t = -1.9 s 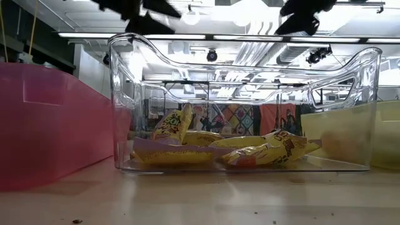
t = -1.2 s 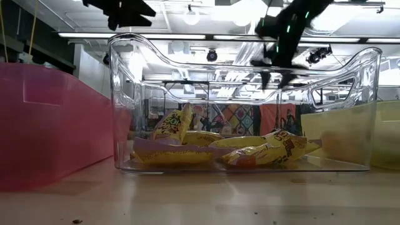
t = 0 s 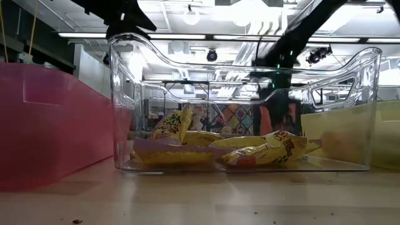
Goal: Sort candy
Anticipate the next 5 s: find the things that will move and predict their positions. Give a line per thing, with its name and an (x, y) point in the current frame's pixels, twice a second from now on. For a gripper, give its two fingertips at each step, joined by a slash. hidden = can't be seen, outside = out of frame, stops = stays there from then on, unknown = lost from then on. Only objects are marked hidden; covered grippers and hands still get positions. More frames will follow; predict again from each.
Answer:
orange candy packet: hidden hidden (256, 17) (317, 35) (377, 53) hidden hidden hidden hidden hidden hidden
robot's left gripper: (150, 38)/(155, 30) (149, 27)/(152, 18) (151, 22)/(153, 8) (152, 24)/(157, 8) (154, 24)/(158, 8) (154, 24)/(158, 8) (159, 1)/outside (169, 4)/outside (197, 80)/(208, 68) (194, 143)/(208, 138) (208, 125)/(209, 125)
robot's right gripper: (275, 131)/(275, 131) (237, 45)/(237, 45) outside outside (384, 43)/(384, 43) (370, 47)/(360, 58) outside outside outside outside outside

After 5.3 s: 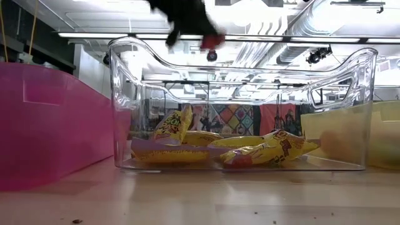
orange candy packet: (212, 39) hidden (318, 14) (362, 32) hidden hidden hidden hidden hidden hidden hidden
robot's left gripper: (217, 44)/(217, 43) outside outside (359, 33)/(372, 20) (315, 29)/(331, 7) (218, 8)/outside (163, 6)/outside outside outside outside outside
robot's right gripper: outside outside outside outside outside outside outside (207, 41)/(219, 54) (209, 125)/(225, 129) (204, 131)/(220, 131) (205, 144)/(218, 143)

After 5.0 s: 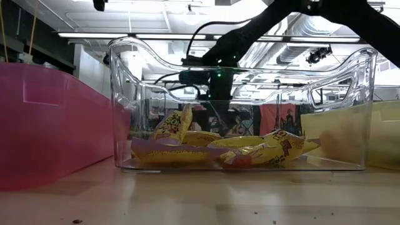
orange candy packet: hidden (214, 109) (277, 61) (336, 59) hidden hidden hidden hidden hidden hidden hidden
robot's left gripper: outside outside outside outside outside outside outside outside outside (94, 5)/(94, 5) (100, 50)/(100, 50)
robot's right gripper: (205, 144)/(218, 143) (218, 109)/(218, 109) (271, 66)/(271, 66) (349, 58)/(349, 58) (381, 86)/(382, 90) (322, 35)/(325, 55) outside outside outside outside outside

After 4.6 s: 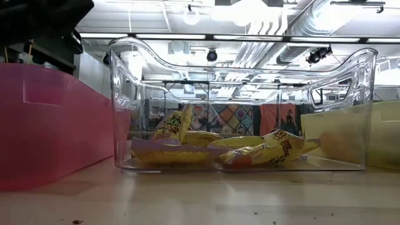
robot's left gripper: (93, 4)/(93, 4) (100, 50)/(100, 50) stops
robot's right gripper: outside outside outside outside (324, 13)/(324, 13) (317, 58)/(317, 58) (308, 91)/(308, 91) (310, 95)/(310, 95) (310, 67)/(310, 67) (317, 46)/(317, 46) (318, 50)/(318, 50)

